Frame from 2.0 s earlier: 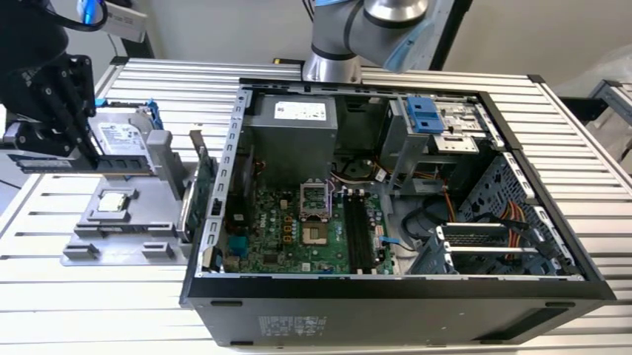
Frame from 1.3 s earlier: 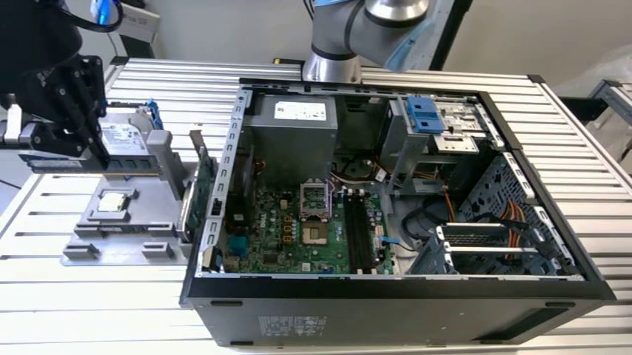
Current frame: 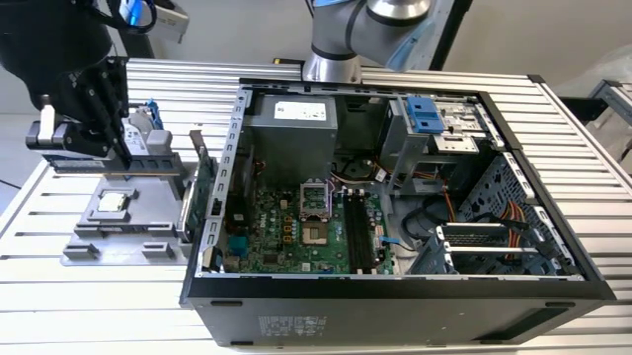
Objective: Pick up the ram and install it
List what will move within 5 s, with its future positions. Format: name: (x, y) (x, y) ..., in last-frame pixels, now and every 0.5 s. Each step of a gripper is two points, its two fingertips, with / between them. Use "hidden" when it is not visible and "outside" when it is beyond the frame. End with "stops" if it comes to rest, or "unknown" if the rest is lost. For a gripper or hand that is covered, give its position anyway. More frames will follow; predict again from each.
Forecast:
RAM stick: (115, 164) (124, 164) (133, 165) (141, 165) (148, 165) (155, 165) (162, 165) (169, 166) (177, 166) (185, 166) (190, 166)
gripper: (121, 165)/(121, 165) (130, 165)/(130, 165) (139, 165)/(139, 165) (147, 165)/(147, 165) (155, 165)/(155, 165) (163, 165)/(163, 165) (171, 165)/(171, 165) (178, 165)/(178, 165) (186, 165)/(186, 165) (193, 166)/(193, 166) (199, 166)/(199, 166)

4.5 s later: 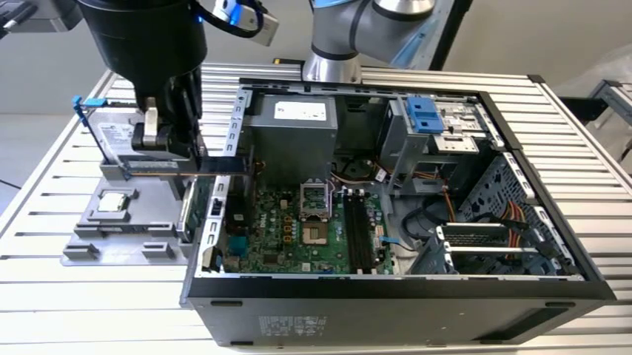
RAM stick: (185, 166) (190, 166) (195, 166) (198, 166) (201, 166) (204, 166) (208, 166) (211, 166) (214, 166) stops
gripper: (193, 166)/(193, 166) (199, 166)/(199, 166) (203, 166)/(203, 166) (206, 166)/(206, 166) (210, 166)/(210, 166) (213, 166)/(213, 166) (216, 166)/(216, 166) (219, 166)/(219, 166) (223, 166)/(223, 166) (226, 166)/(226, 166) (229, 166)/(229, 166)

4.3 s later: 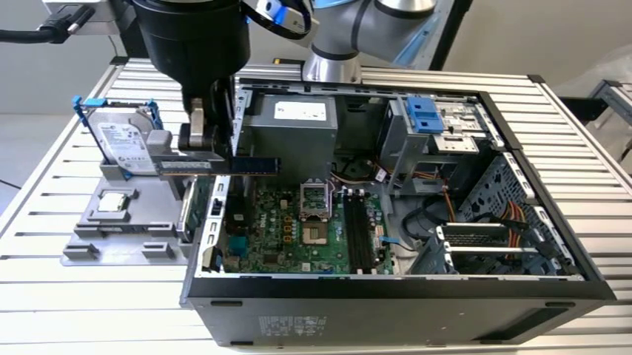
RAM stick: (216, 166) (218, 166) (221, 166) (223, 166) (225, 166) (228, 166) (232, 166) (236, 166) (240, 166) (244, 166) (248, 166)
gripper: (225, 166)/(225, 166) (228, 166)/(228, 166) (230, 166)/(230, 166) (230, 166)/(230, 166) (232, 166)/(232, 166) (236, 166)/(236, 166) (239, 166)/(239, 166) (243, 166)/(243, 166) (247, 166)/(247, 166) (251, 166)/(251, 166) (255, 166)/(255, 166)

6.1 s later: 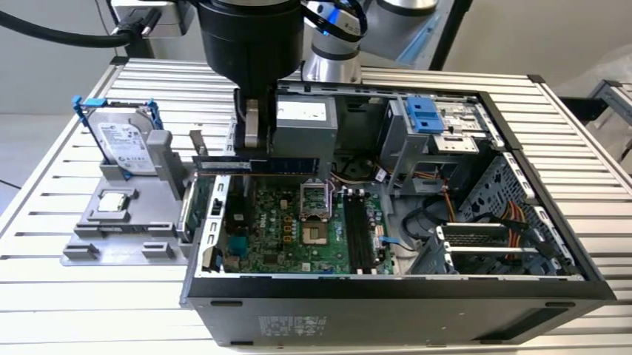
RAM stick: (257, 166) (260, 166) (264, 166) (267, 166) (269, 166) (273, 166) (276, 166) (280, 166) (285, 166) (291, 166) (296, 166)
gripper: (263, 166)/(263, 166) (266, 166)/(266, 166) (269, 166)/(269, 166) (272, 166)/(272, 166) (275, 166)/(275, 166) (280, 166)/(280, 166) (285, 166)/(285, 166) (287, 166)/(287, 166) (293, 166)/(293, 166) (298, 166)/(298, 166) (303, 166)/(303, 166)

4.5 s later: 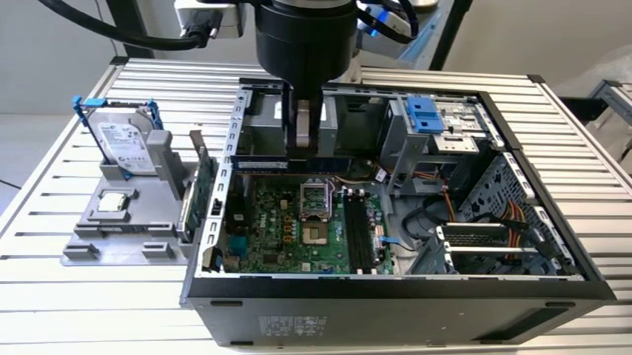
RAM stick: (291, 166) (296, 166) (300, 166) (306, 165) (311, 165) (316, 165) (321, 165) (325, 165) stops
gripper: (298, 166)/(298, 166) (303, 166)/(303, 166) (307, 166)/(307, 166) (312, 165)/(312, 165) (317, 165)/(317, 165) (323, 165)/(323, 165) (328, 165)/(328, 165) (331, 165)/(331, 165) stops

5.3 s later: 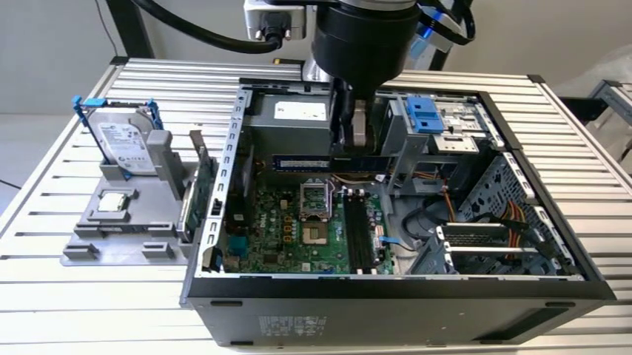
RAM stick: (332, 165) (334, 165) (337, 165) (340, 165) (344, 164) (349, 164) (354, 164) (359, 164) (362, 164) (366, 164) (370, 164)
gripper: (338, 165)/(338, 165) (340, 165)/(340, 165) (343, 165)/(343, 165) (346, 165)/(346, 165) (349, 165)/(349, 165) (353, 165)/(353, 165) (359, 165)/(359, 165) (363, 165)/(363, 165) (367, 165)/(367, 165) (370, 165)/(370, 165) (373, 165)/(373, 165)

